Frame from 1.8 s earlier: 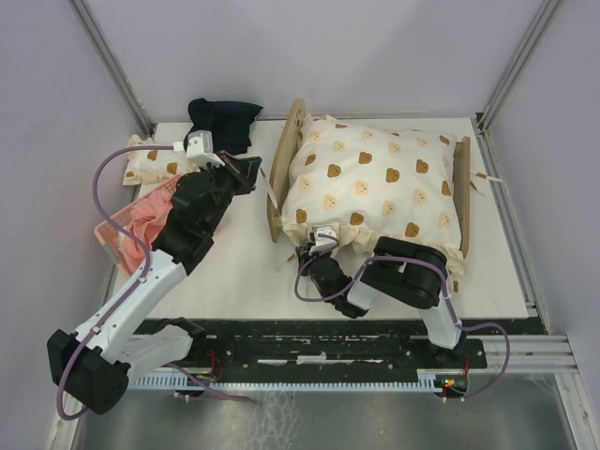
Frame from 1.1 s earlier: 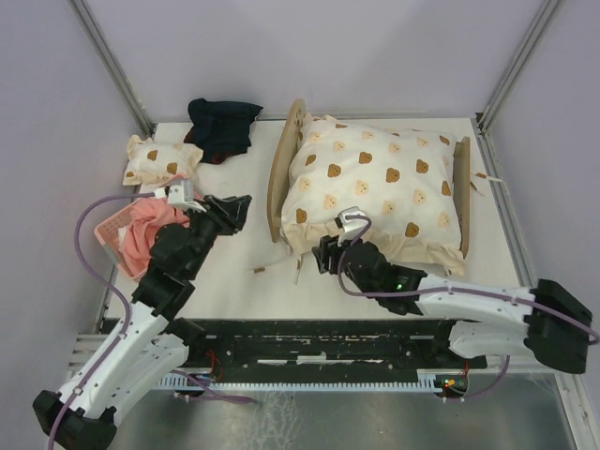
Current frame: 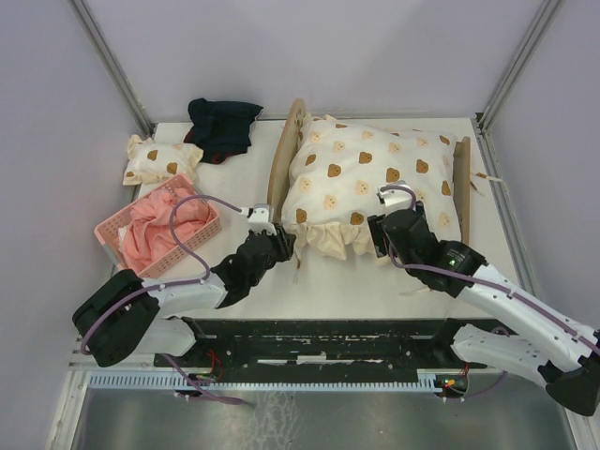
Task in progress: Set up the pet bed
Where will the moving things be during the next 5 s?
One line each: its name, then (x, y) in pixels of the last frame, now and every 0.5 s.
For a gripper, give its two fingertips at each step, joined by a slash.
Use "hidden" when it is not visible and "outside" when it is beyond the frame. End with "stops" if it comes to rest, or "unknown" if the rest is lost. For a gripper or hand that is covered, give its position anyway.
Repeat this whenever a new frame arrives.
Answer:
robot's left gripper: (286, 235)/(294, 235) (276, 226)/(276, 226) (273, 222)/(273, 222) (268, 217)/(285, 218) (309, 243)/(329, 248) (320, 245)/(320, 245) (316, 239)/(327, 242) (323, 245)/(334, 247) (321, 240)/(321, 240) (311, 235)/(327, 240) (283, 208)/(303, 210)
robot's right gripper: (380, 234)/(407, 226) (408, 238)/(430, 236) (439, 237)/(450, 239) (408, 241)/(424, 244) (388, 250)/(403, 254) (406, 251)/(406, 251) (408, 252)/(408, 252) (408, 252)/(408, 252) (417, 250)/(417, 250) (407, 241)/(429, 244) (445, 196)/(478, 202)

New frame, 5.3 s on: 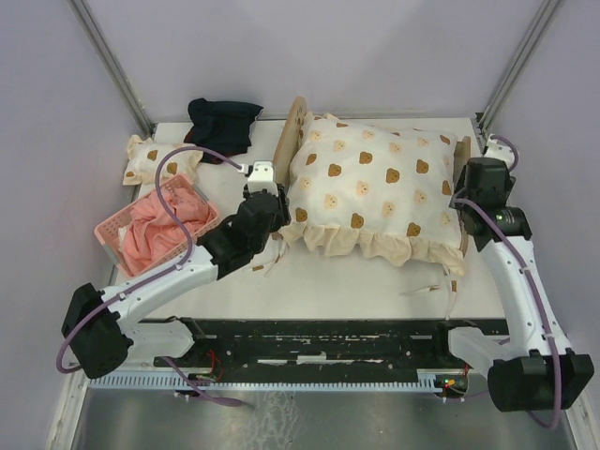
wooden pet bed frame: (368, 183) (362, 185) (354, 187) (351, 188) (351, 188) (356, 184) (379, 189) (382, 197) (365, 186) (360, 181) (350, 182)
large bear-print mattress with ties: (373, 190) (366, 192) (357, 195) (354, 196) (354, 196) (357, 192) (375, 195) (380, 200) (366, 187) (361, 180) (351, 180)
robot's left gripper: (273, 199)/(287, 200) (276, 190)/(281, 189) (283, 160)/(296, 159) (374, 218)/(389, 226) (427, 225)/(444, 235) (434, 234)/(437, 236) (417, 276)/(417, 278) (360, 280)/(360, 282) (332, 232)/(334, 253) (311, 210)/(332, 224) (310, 250)/(323, 243)
robot's right gripper: (466, 197)/(487, 204) (461, 218)/(467, 221) (440, 232)/(443, 234) (460, 216)/(486, 230) (509, 195)/(549, 214) (494, 200)/(534, 218) (488, 202)/(528, 218) (464, 214)/(499, 228) (446, 224)/(475, 234) (439, 233)/(453, 240) (413, 249)/(427, 252)

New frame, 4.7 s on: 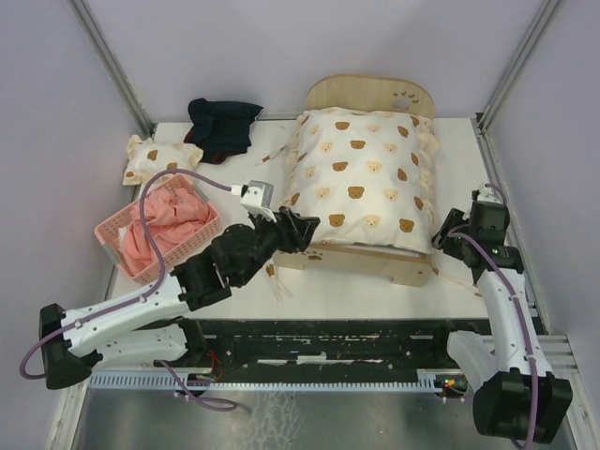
wooden pet bed frame: (360, 181) (343, 183) (334, 183) (333, 184) (339, 189) (346, 181) (359, 177) (381, 186) (395, 189) (396, 187) (398, 185)
large bear-print mattress with ties: (361, 180) (343, 180) (333, 181) (332, 183) (340, 188) (348, 179) (360, 176) (378, 188) (386, 193) (389, 189) (392, 186)
robot's left gripper: (301, 215)/(318, 218) (313, 259)/(328, 249) (309, 262)/(321, 248) (313, 257)/(322, 247) (310, 268)/(323, 261) (294, 238)/(308, 235) (293, 210)/(305, 212) (284, 224)/(295, 228) (298, 190)/(306, 192) (277, 175)/(304, 176) (269, 226)/(291, 233)
robot's right gripper: (432, 239)/(446, 245) (392, 253)/(404, 255) (391, 254)/(409, 255) (413, 243)/(436, 245) (421, 237)/(445, 240) (420, 238)/(444, 240) (411, 241)/(434, 242) (405, 240)/(427, 240) (390, 240)/(411, 239) (359, 247)/(378, 245) (339, 262)/(358, 256)

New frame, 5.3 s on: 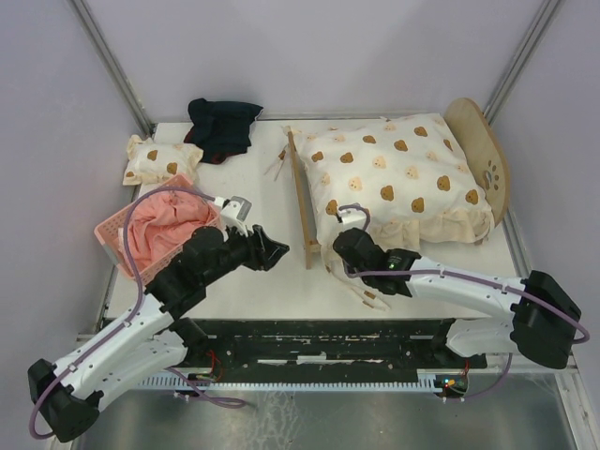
robot's left gripper: (275, 242)/(288, 247) (307, 263)/(313, 267) (326, 269)/(330, 271) (337, 265)/(341, 267) (339, 261)/(342, 263) (335, 265)/(338, 266) (334, 256)/(337, 257) (340, 255)/(340, 255) (340, 240)/(340, 240) (332, 214)/(332, 214) (323, 206)/(323, 206)
robot's right gripper: (348, 252)/(348, 252) (350, 232)/(350, 232) (355, 219)/(355, 219) (358, 217)/(358, 217) (360, 216)/(360, 216) (362, 216)/(362, 216) (367, 216)/(367, 216) (369, 215)/(369, 215) (387, 208)/(387, 208) stops

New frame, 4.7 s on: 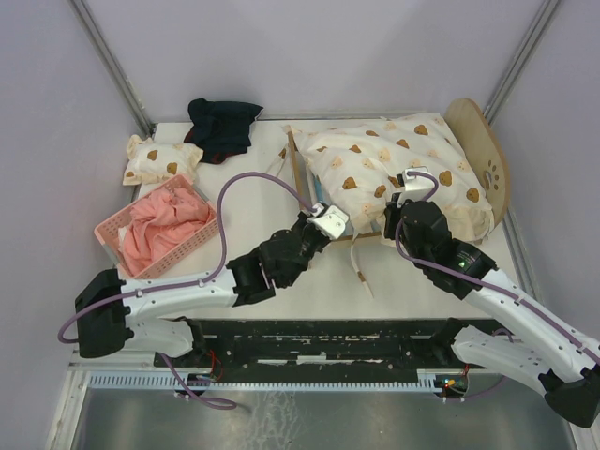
wooden pet bed frame: (399, 184) (399, 184) (399, 184) (399, 184) (399, 184) (399, 183) (394, 178) (387, 171) stops
large bear-print mattress with ties: (398, 175) (398, 175) (398, 175) (397, 177) (397, 177) (395, 178) (390, 175) (384, 172) stops
robot's left gripper: (329, 207)/(329, 207) (319, 200)/(319, 200) (317, 198)/(317, 198) (320, 223)/(320, 223) (318, 232)/(320, 232) (310, 242)/(320, 245) (301, 244)/(301, 244) (294, 232)/(299, 232) (300, 244)/(305, 244) (300, 240)/(308, 238) (302, 239)/(307, 238)
robot's right gripper: (387, 208)/(387, 208) (387, 209)/(387, 209) (386, 210)/(386, 210) (384, 213)/(384, 213) (380, 215)/(380, 215) (376, 217)/(376, 217) (371, 215)/(371, 215) (365, 215)/(365, 215) stops

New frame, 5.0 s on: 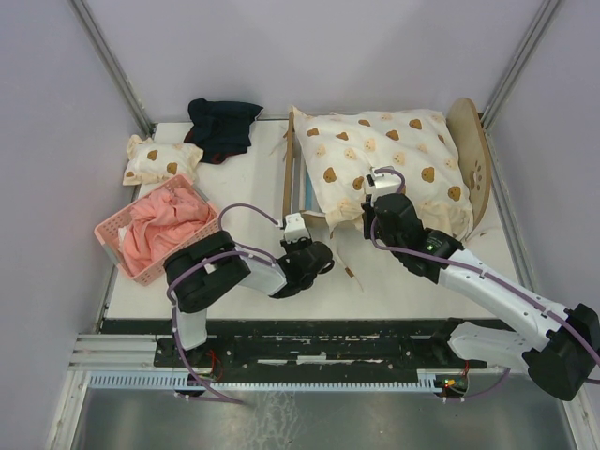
robot's left gripper: (303, 239)/(307, 238) (303, 250)/(303, 250) (292, 268)/(292, 268) (287, 275)/(287, 275) (283, 280)/(283, 280) (283, 280)/(283, 280) (283, 279)/(283, 279) (286, 278)/(286, 278) (288, 276)/(288, 276) (285, 273)/(285, 273) (276, 269)/(276, 269)
robot's right gripper: (365, 214)/(365, 214) (364, 216)/(364, 216) (357, 220)/(361, 220) (347, 258)/(359, 253) (339, 265)/(349, 260) (341, 266)/(341, 266) (293, 243)/(293, 243) (268, 240)/(268, 240) (272, 242)/(272, 242) (292, 261)/(297, 256) (297, 273)/(297, 258)

